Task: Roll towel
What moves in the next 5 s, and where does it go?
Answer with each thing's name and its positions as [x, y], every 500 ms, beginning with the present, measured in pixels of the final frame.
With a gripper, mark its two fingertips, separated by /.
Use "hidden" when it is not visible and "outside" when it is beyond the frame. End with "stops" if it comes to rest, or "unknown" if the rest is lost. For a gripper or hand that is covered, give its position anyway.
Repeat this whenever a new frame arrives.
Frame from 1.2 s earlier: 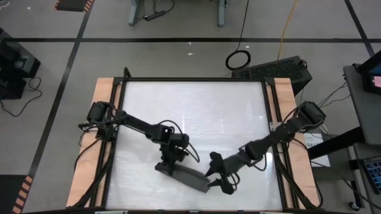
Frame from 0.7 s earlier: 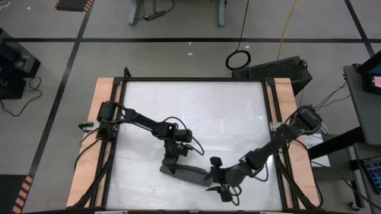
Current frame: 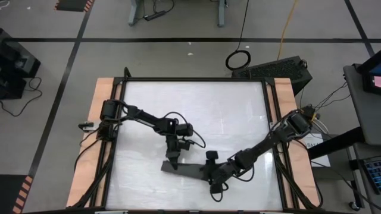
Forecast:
robot's left gripper: [176, 170]/[176, 170] [179, 164]/[178, 165] [181, 168]/[178, 172] [179, 167]/[177, 171] [178, 166]/[176, 170] [176, 155]/[173, 160] [159, 126]/[157, 133] [152, 127]/[151, 132] [156, 125]/[156, 129] [155, 121]/[156, 125] [154, 117]/[155, 121]
robot's right gripper: [202, 180]/[201, 171] [203, 175]/[204, 166] [203, 174]/[204, 166] [203, 174]/[204, 166] [203, 174]/[204, 166] [207, 168]/[207, 158] [233, 142]/[232, 132] [242, 131]/[243, 122] [240, 134]/[241, 127] [240, 132]/[241, 124] [240, 131]/[241, 124]

